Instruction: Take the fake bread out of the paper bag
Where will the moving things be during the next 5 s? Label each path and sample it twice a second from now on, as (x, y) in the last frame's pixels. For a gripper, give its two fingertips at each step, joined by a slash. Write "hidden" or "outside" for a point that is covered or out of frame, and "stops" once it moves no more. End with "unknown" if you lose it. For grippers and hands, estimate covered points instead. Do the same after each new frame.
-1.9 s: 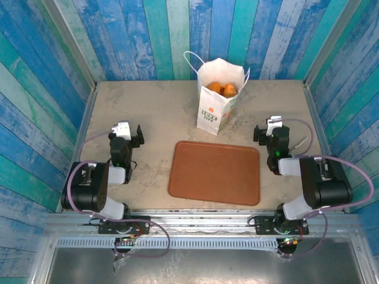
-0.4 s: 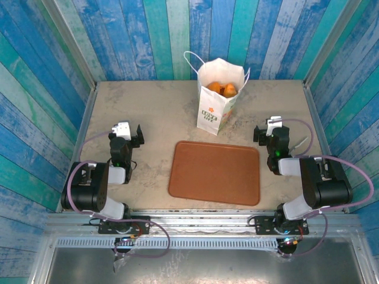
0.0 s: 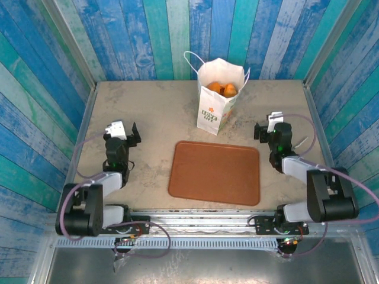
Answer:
white printed paper bag: (219, 97) (219, 97) (219, 97) (219, 97) (219, 97) (219, 97) (219, 97) (208, 95) (179, 101) (155, 116) (146, 123)
orange bread piece: (214, 89) (214, 89) (214, 89) (214, 89) (214, 89) (214, 89) (214, 89) (203, 87) (176, 95) (149, 111) (140, 118)
golden bread roll: (230, 91) (230, 91) (230, 91) (230, 91) (230, 91) (230, 91) (230, 91) (220, 88) (192, 93) (167, 110) (159, 117)
robot's left gripper: (114, 127)/(134, 124) (121, 100)/(138, 94) (161, 84)/(171, 80) (182, 63)/(188, 57) (192, 57)/(196, 52) (194, 53)/(195, 51) (195, 52)/(195, 52) (179, 47)/(179, 47) (145, 66)/(146, 66) (114, 69)/(114, 69) (113, 93)/(115, 91)
robot's right gripper: (258, 124)/(279, 123) (254, 118)/(274, 120) (240, 123)/(254, 126) (233, 108)/(245, 114) (239, 87)/(251, 95) (242, 76)/(252, 83) (244, 72)/(246, 73) (233, 70)/(233, 70) (195, 79)/(195, 79) (169, 95)/(169, 95) (167, 102)/(167, 102)

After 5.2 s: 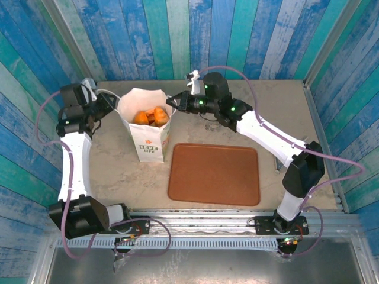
brown tray: (214, 174) (214, 174) (214, 174) (214, 174) (214, 174) (215, 167) (220, 148) (221, 142) stops
robot's left gripper: (111, 100)/(115, 97) (101, 99)/(106, 96) (107, 99)/(110, 97) (108, 95)/(108, 95) (109, 94)/(110, 94) (108, 96)/(111, 95) (107, 96)/(111, 94) (104, 96)/(110, 93) (97, 95)/(108, 90) (95, 97)/(104, 92) (99, 96)/(105, 92)
robot's right gripper: (167, 102)/(167, 102) (168, 100)/(170, 101) (188, 105)/(195, 106) (219, 145)/(226, 147) (204, 149)/(213, 150) (207, 144)/(217, 145) (215, 123)/(224, 123) (214, 117)/(223, 118) (212, 105)/(222, 106) (204, 88)/(214, 89) (171, 99)/(181, 98)

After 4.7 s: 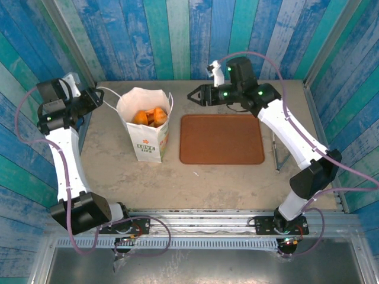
white printed paper bag: (146, 124) (146, 124) (146, 124) (142, 125) (139, 126) (135, 128) (137, 130) (139, 132) (140, 134) stops
golden bread roll: (160, 117) (160, 117) (160, 117) (155, 119) (150, 121) (145, 124) hidden hidden hidden hidden hidden
robot's left gripper: (93, 98)/(102, 92) (101, 94)/(106, 90) (103, 93)/(104, 92) (96, 80)/(96, 80) (99, 76)/(99, 76) (127, 94)/(127, 94) (134, 105)/(134, 105) (140, 109)/(140, 109) (147, 110)/(147, 110) (151, 112)/(151, 112) (151, 116)/(151, 116)
robot's right gripper: (189, 96)/(199, 96) (163, 100)/(175, 99) (164, 99)/(170, 99) (167, 101)/(167, 101) (162, 119)/(162, 119) (175, 137)/(175, 137) (177, 142)/(178, 142) (182, 145)/(182, 145) (184, 147)/(184, 147) (184, 147)/(187, 148) (211, 127)/(226, 131)

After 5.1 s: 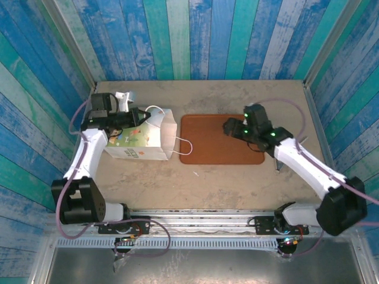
metal tongs with white tips: (284, 149) (284, 149) (284, 149) (284, 149) (284, 149) (284, 149) (283, 148) (282, 148) (279, 144) (273, 138) (253, 127)
robot's left gripper: (150, 115)/(150, 115) (148, 110)/(148, 110) (146, 108)/(146, 108) (146, 107)/(146, 107) (145, 107)/(145, 107) (145, 107)/(145, 107) (145, 106)/(145, 106) (145, 106)/(145, 106) (143, 107)/(146, 106) (140, 104)/(148, 103) (140, 101)/(149, 99)
robot's right gripper: (224, 126)/(243, 132) (269, 131)/(287, 144) (277, 152)/(296, 163) (275, 151)/(294, 157) (283, 148)/(306, 154) (272, 151)/(292, 156) (270, 154)/(288, 159) (272, 154)/(287, 159) (274, 154)/(283, 156) (270, 144)/(276, 146) (245, 132)/(250, 131)

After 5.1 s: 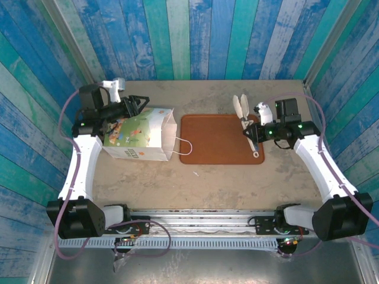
metal tongs with white tips: (248, 124) (278, 140) (277, 144) (277, 144) (275, 145) (277, 145) (278, 145) (277, 145) (279, 140) (284, 129) (258, 125)
robot's right gripper: (244, 132)/(250, 131) (273, 147)/(280, 148) (271, 150)/(281, 152) (268, 151)/(281, 154) (265, 155)/(282, 157) (270, 154)/(284, 156) (268, 156)/(286, 159) (269, 152)/(285, 156) (271, 152)/(284, 154) (279, 137)/(289, 140) (261, 127)/(269, 127)

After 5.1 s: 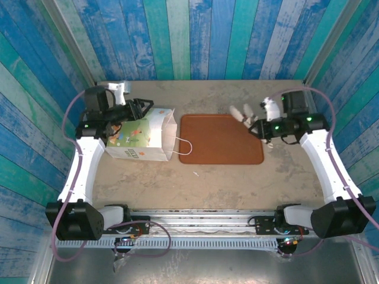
metal tongs with white tips: (252, 125) (233, 134) (229, 134) (216, 148) (199, 155) (184, 157) (168, 151) (163, 149) (169, 149) stops
robot's left gripper: (144, 104)/(153, 103) (159, 110)/(170, 112) (174, 116)/(180, 118) (169, 112)/(169, 112) (155, 112)/(156, 112) (153, 112)/(153, 112) (148, 113)/(149, 113) (148, 113)/(148, 113) (147, 114)/(147, 114) (149, 112)/(149, 112) (152, 115)/(152, 115)
robot's right gripper: (250, 130)/(258, 129) (234, 142)/(240, 136) (230, 143)/(236, 137) (217, 155)/(221, 148) (205, 164)/(208, 156) (186, 161)/(190, 154) (169, 161)/(176, 155) (161, 155)/(166, 152) (173, 153)/(178, 149) (175, 155)/(181, 151) (170, 157)/(176, 154)

